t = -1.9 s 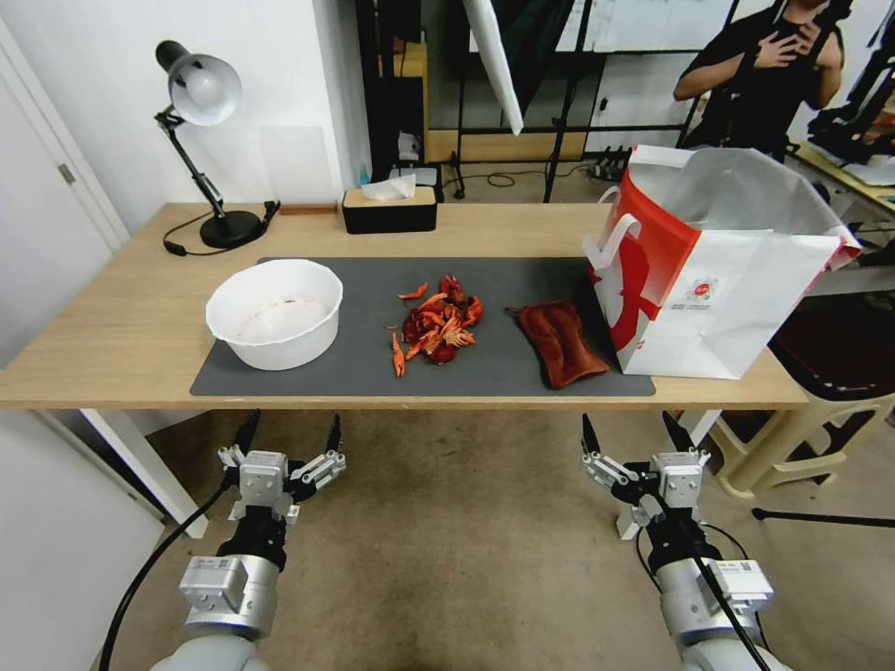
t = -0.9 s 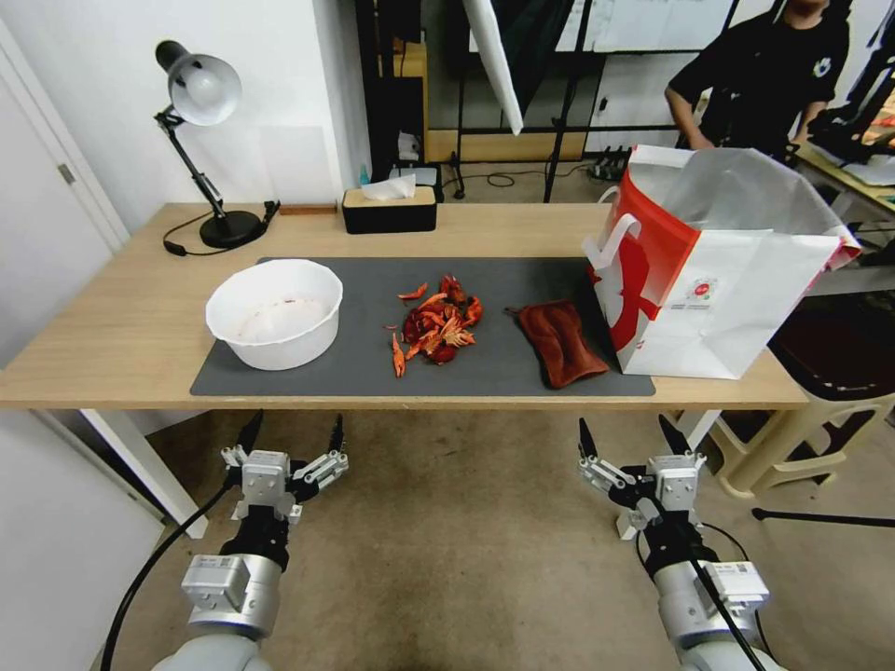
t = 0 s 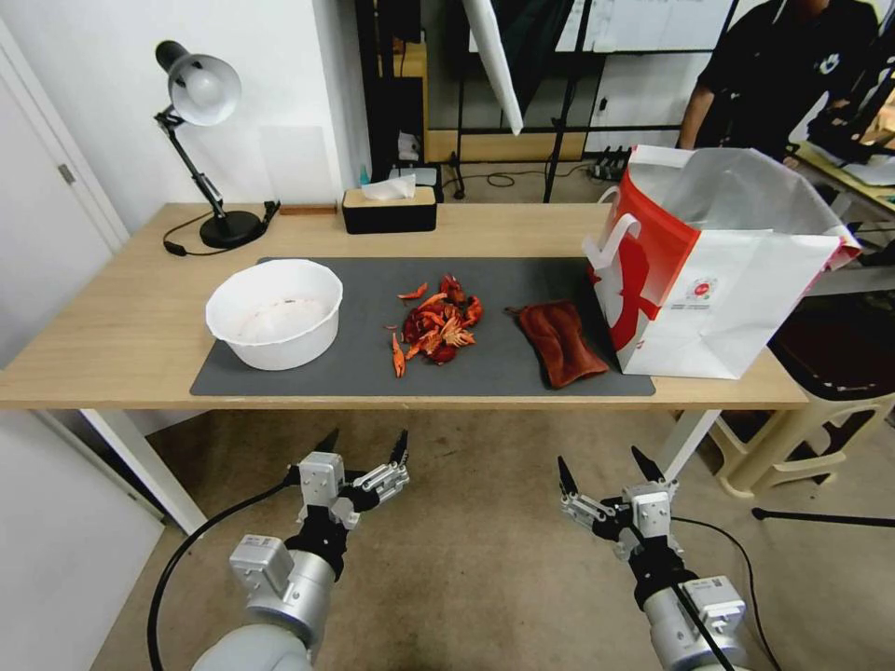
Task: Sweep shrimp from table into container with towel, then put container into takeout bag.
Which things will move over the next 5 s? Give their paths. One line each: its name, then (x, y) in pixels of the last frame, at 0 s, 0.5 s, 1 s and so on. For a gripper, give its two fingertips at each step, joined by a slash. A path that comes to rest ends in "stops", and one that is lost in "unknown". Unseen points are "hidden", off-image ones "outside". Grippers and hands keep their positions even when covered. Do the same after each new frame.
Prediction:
white plastic container: (275, 313) (275, 313) (275, 313) (275, 313) (275, 313) (275, 313) (275, 313) (276, 312) (280, 308) (284, 301) (320, 345)
robot's left gripper: (339, 434)/(404, 435) (292, 384)/(358, 381) (258, 305)/(323, 316) (278, 275)/(323, 319) (268, 306)/(289, 364) (252, 310)/(261, 370) (269, 310)/(270, 369) (277, 336)/(273, 372) (284, 358)/(283, 363) (284, 358)/(284, 358) (312, 396)/(312, 396)
robot's right gripper: (633, 450)/(562, 460) (631, 445)/(560, 456) (626, 447)/(555, 458) (627, 447)/(556, 459) (611, 448)/(544, 463) (606, 451)/(540, 467) stops

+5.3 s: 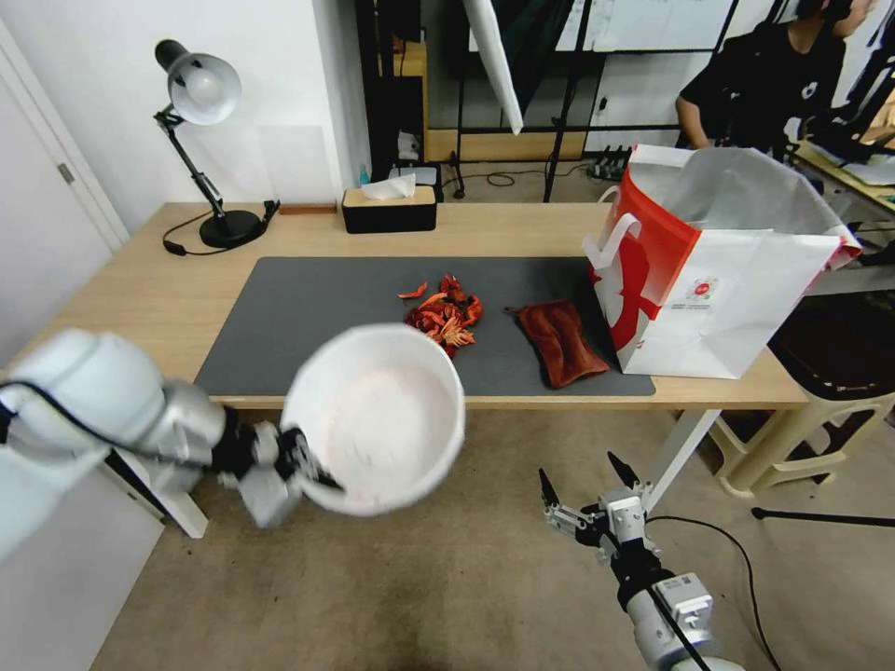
white plastic container: (373, 419) (372, 511) (372, 516) (396, 500) (412, 469) (429, 438) (439, 442) (445, 442) (444, 441) (437, 443) (434, 443)
robot's left gripper: (339, 492)/(339, 492) (322, 583)/(322, 583) (322, 572)/(322, 572) (359, 560)/(359, 560) (382, 519)/(381, 519) (395, 488)/(395, 488) (395, 488)/(395, 488) (414, 484)/(414, 485) (401, 488)/(401, 488) (396, 489)/(396, 489) (395, 490)/(394, 490)
robot's right gripper: (609, 455)/(543, 471) (620, 449)/(552, 464) (625, 444)/(556, 459) (628, 438)/(557, 453) (630, 436)/(559, 451) (629, 436)/(558, 450) (620, 401)/(553, 409) (621, 360)/(559, 367) (621, 334)/(560, 342) (608, 327)/(550, 331) (596, 333)/(541, 331)

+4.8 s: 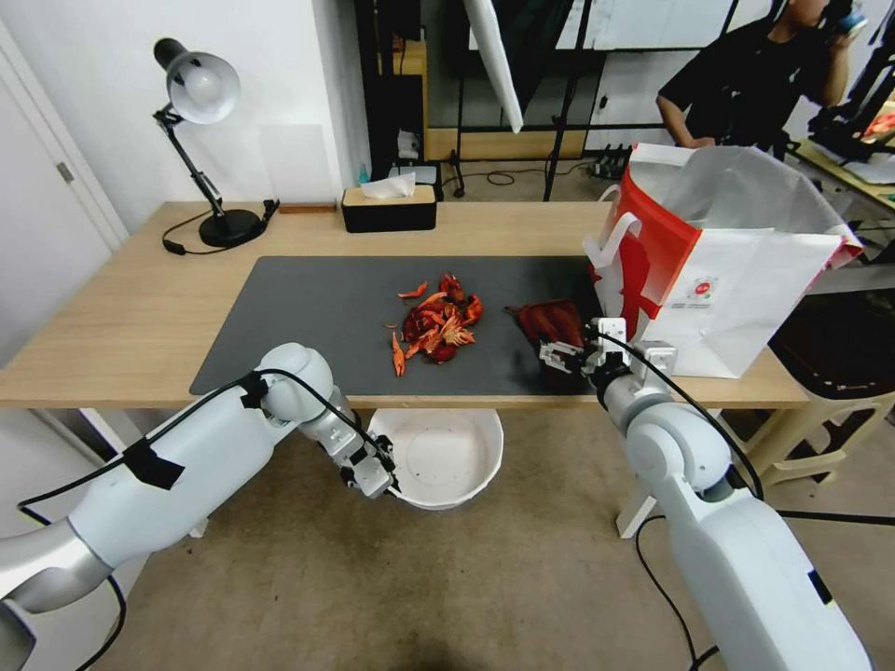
white plastic container: (435, 443) (433, 442) (431, 441) (428, 440) (420, 438) (403, 441) (393, 445) (395, 443) (399, 439) (402, 435) (405, 432)
brown towel: (559, 342) (559, 342) (559, 342) (559, 342) (538, 303) (496, 267) (471, 264) (481, 280) (485, 294) (478, 304) (471, 315)
robot's left gripper: (396, 490)/(396, 490) (394, 489)/(394, 489) (393, 489)/(393, 489) (393, 490)/(393, 490) (384, 489)/(383, 489) (377, 487)/(376, 487) (360, 500)/(359, 500) (362, 496)/(362, 497) (370, 493)/(370, 493) (374, 490)/(374, 490) (377, 488)/(377, 488)
robot's right gripper: (597, 331)/(542, 331) (596, 333)/(541, 330) (586, 339)/(549, 335) (573, 342)/(565, 341) (545, 301)/(543, 301) (520, 257)/(519, 258) (480, 250)/(478, 250) (498, 276)/(497, 276) (494, 296)/(493, 297) (485, 310)/(483, 311) (478, 320)/(477, 321)

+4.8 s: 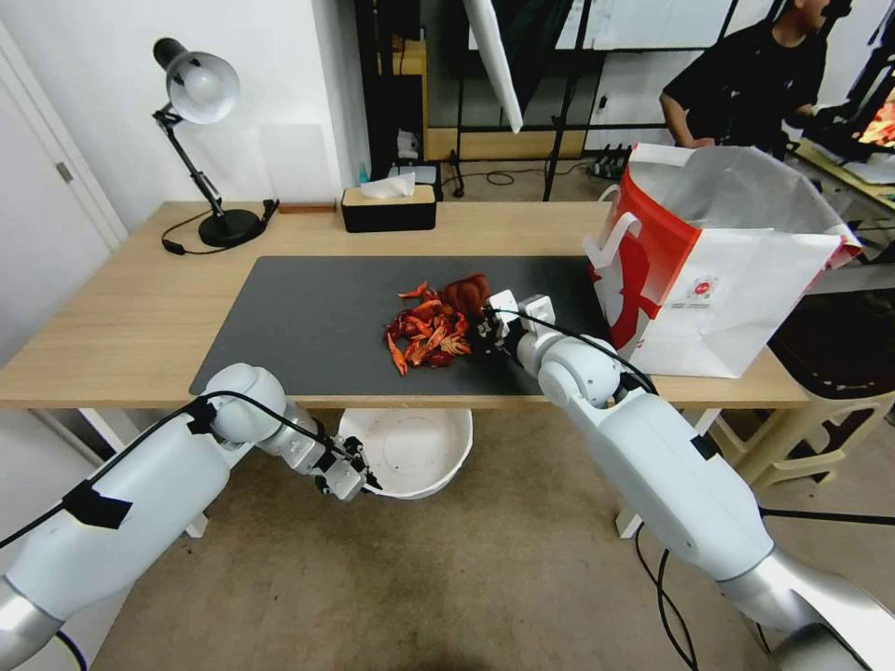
brown towel: (473, 310) (467, 323) (462, 336) (459, 348) (457, 360) (457, 373) (456, 378) (454, 379) (451, 380) (455, 340) (462, 273)
pile of red shrimp: (428, 331) (421, 340) (415, 349) (412, 357) (409, 368) (404, 385) (400, 395) (399, 400) (398, 406) (395, 410) (392, 414)
robot's right gripper: (480, 316)/(479, 316) (471, 329)/(469, 330) (468, 346)/(467, 347) (466, 357)/(464, 358) (464, 372)/(462, 373) (467, 385)/(465, 386) (464, 395)/(462, 396) (464, 406)/(462, 408) (459, 415)/(458, 416) (471, 321)/(469, 322) (473, 264)/(472, 265)

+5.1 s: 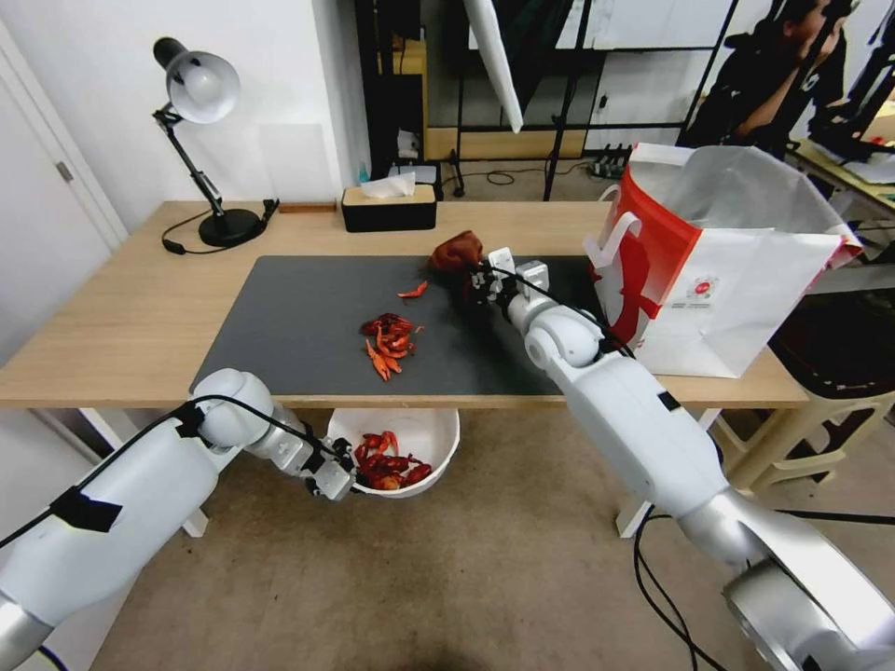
brown towel: (463, 268) (447, 274) (427, 288) (412, 303) (406, 318) (402, 334) (400, 349) (401, 366) (406, 383) (413, 394) (413, 394)
pile of red shrimp: (390, 414) (390, 413) (388, 410) (386, 405) (384, 407) (383, 410) (382, 417) (383, 428) (386, 443) stops
robot's left gripper: (368, 487)/(368, 488) (368, 485)/(368, 485) (366, 483)/(366, 483) (364, 471)/(364, 471) stops
robot's right gripper: (473, 265)/(471, 265) (458, 264)/(456, 265) (434, 293)/(433, 293) (422, 309)/(420, 310) (415, 330)/(414, 331) (411, 345)/(410, 346) (409, 359)/(408, 361) (412, 373)/(411, 375) (418, 385)/(417, 386) (423, 399)/(422, 400) (426, 406)/(425, 408)

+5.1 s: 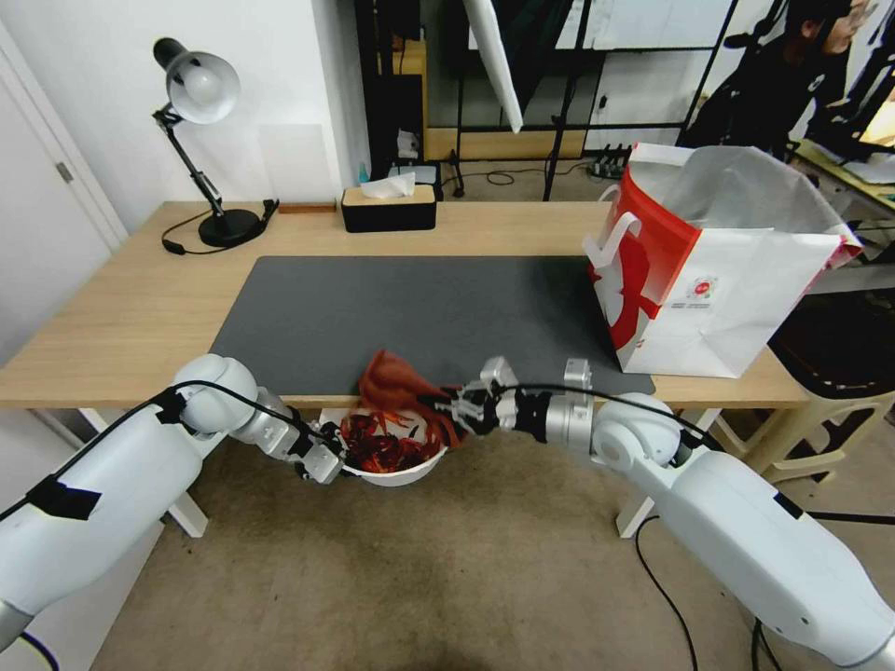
white plastic container: (389, 421) (383, 430) (377, 440) (376, 445) (375, 449) (375, 461) (378, 501) (380, 541) (398, 501) (415, 455) (426, 381)
brown towel: (413, 394) (467, 357) (522, 321) (534, 322) (536, 332) (537, 341) stops
pile of red shrimp: (387, 446) (383, 455) (378, 464) (377, 468) (376, 472) (375, 483) (378, 524) (380, 565) (401, 530) (418, 487) (425, 415)
robot's left gripper: (358, 471)/(358, 471) (353, 478)/(353, 478) (349, 497)/(349, 497) (351, 501)/(351, 502) (350, 505)/(349, 506) (345, 513)/(345, 513) (344, 537)/(343, 538) (342, 599)/(342, 599) (358, 599)/(358, 599) (390, 538)/(390, 538) (403, 452)/(403, 452)
robot's right gripper: (425, 393)/(424, 395) (436, 304)/(435, 304) (527, 300)/(525, 300) (551, 329)/(539, 328) (568, 334)/(526, 329) (587, 321)/(527, 322) (621, 372)/(553, 380) (631, 427)/(563, 435) (626, 447)/(560, 454) (614, 455)/(549, 464) (606, 455)/(541, 464)

